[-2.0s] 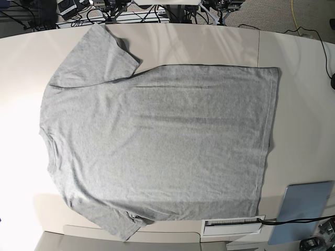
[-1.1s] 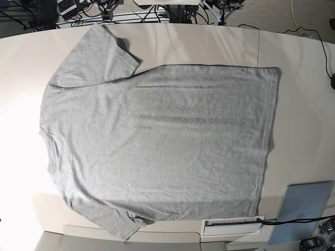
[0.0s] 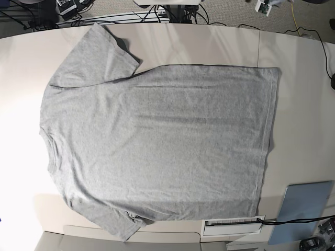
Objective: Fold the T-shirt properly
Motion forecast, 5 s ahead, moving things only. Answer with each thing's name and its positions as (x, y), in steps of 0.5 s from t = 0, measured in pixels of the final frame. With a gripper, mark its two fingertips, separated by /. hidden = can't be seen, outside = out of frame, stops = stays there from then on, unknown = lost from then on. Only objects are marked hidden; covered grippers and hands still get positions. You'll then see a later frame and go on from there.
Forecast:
grey T-shirt: (155, 138) (155, 138) (155, 138) (155, 138) (155, 138) (155, 138) (155, 138) (155, 138) (155, 138) (151, 132) (149, 121)
robot's left gripper: (260, 8)/(248, 3) (270, 54)/(261, 43) (275, 75)/(266, 60) (271, 87)/(264, 72) (268, 79)/(265, 73) (263, 76)/(263, 74) (262, 77)/(262, 76) (262, 77)/(262, 76) (262, 77)/(262, 76) (264, 74)/(263, 73) (268, 50)/(267, 48)
robot's right gripper: outside (58, 21)/(49, 27) (52, 27)/(43, 33) (48, 29)/(39, 36) (51, 42)/(44, 49) (49, 52)/(46, 62) (63, 47)/(62, 56) (72, 55)/(71, 64) (77, 63)/(76, 71) (69, 59)/(69, 60) (56, 42)/(56, 43)

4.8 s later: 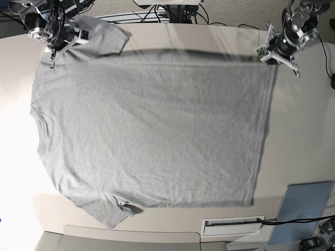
grey T-shirt: (148, 125) (151, 116) (151, 115) (152, 114) (152, 120) (152, 123) stops
robot's left gripper: (266, 60)/(265, 59) (279, 49)/(278, 48) (279, 35)/(278, 34) (284, 57)/(283, 56) (281, 77)/(280, 76) (269, 87)/(267, 85) (273, 95)/(272, 94) (275, 98)/(274, 97) (280, 104)/(266, 93) (255, 93)/(255, 93) (252, 87)/(251, 87)
robot's right gripper: (62, 45)/(62, 46) (56, 36)/(56, 38) (53, 24)/(53, 25) (55, 52)/(54, 54) (55, 83)/(55, 84) (61, 93)/(61, 94) (63, 107)/(62, 108) (62, 108)/(62, 109) (65, 105)/(59, 117) (52, 103)/(51, 103) (52, 83)/(52, 83)

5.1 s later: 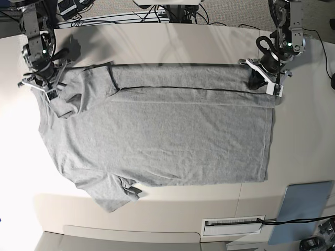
grey T-shirt: (152, 125) (152, 106) (154, 93) (155, 89) stops
robot's left gripper: (252, 84)/(252, 84) (254, 58)/(254, 58) (258, 43)/(258, 42) (262, 70)/(254, 66) (285, 124)/(270, 123) (283, 137)/(271, 141) (267, 140)/(262, 140) (266, 138)/(265, 139) stops
robot's right gripper: (53, 80)/(52, 80) (53, 57)/(52, 57) (51, 44)/(51, 44) (44, 70)/(44, 70) (46, 105)/(33, 110) (49, 101)/(36, 106) (48, 102)/(36, 107) (49, 137)/(37, 141) (68, 149)/(58, 152) (79, 144)/(69, 148) (75, 145)/(74, 145)

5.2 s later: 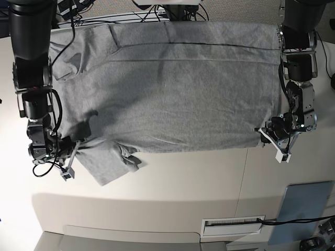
grey T-shirt: (155, 89) (153, 88) (152, 79) (150, 70) (149, 68) stops
robot's left gripper: (264, 139)/(263, 139) (265, 147)/(264, 147) (268, 123)/(267, 123) (265, 99)/(263, 99) (263, 95)/(261, 95) (264, 97)/(263, 96) (266, 90)/(265, 90) (267, 84)/(266, 83) (273, 84)/(265, 81) (266, 88)/(259, 84) (244, 88)/(237, 83)
robot's right gripper: (73, 145)/(72, 146) (58, 148)/(57, 148) (43, 117)/(42, 118) (41, 87)/(40, 87) (38, 84)/(37, 84) (38, 82)/(37, 82) (37, 74)/(37, 74) (39, 69)/(38, 69) (43, 66)/(37, 69) (48, 90)/(36, 94) (56, 105)/(45, 105)

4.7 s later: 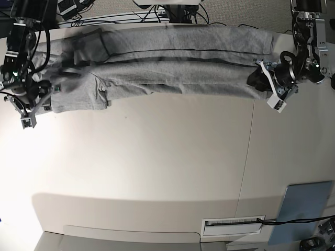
robot's left gripper: (255, 90)/(248, 85) (244, 88)/(237, 83) stops
robot's right gripper: (51, 102)/(40, 104) (64, 101)/(54, 101) (62, 102)/(61, 102) (70, 88)/(69, 88) (92, 56)/(91, 56) (108, 40)/(108, 41) (101, 41)/(92, 52) (84, 71)/(70, 81) (63, 99)/(49, 104) (34, 102)/(21, 101) (43, 115)/(35, 115)

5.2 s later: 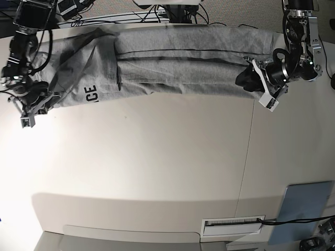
grey T-shirt: (148, 64) (142, 65) (142, 65) (145, 66) (148, 67) (154, 69) (149, 70) (141, 71) (137, 71) stops
robot's left gripper: (244, 90)/(237, 85) (244, 89)/(237, 84) (263, 84)/(252, 79) (263, 78)/(253, 77) (251, 71)/(250, 71) (280, 84)/(278, 84) (240, 82)/(239, 82) (177, 80)/(175, 80) (165, 81)/(163, 81) (155, 75)/(140, 61) (163, 57)/(151, 41)
robot's right gripper: (48, 107)/(46, 107) (33, 102)/(31, 102) (32, 110)/(30, 110) (37, 101)/(35, 102) (37, 99)/(35, 99) (40, 95)/(38, 96) (41, 93)/(38, 93) stops

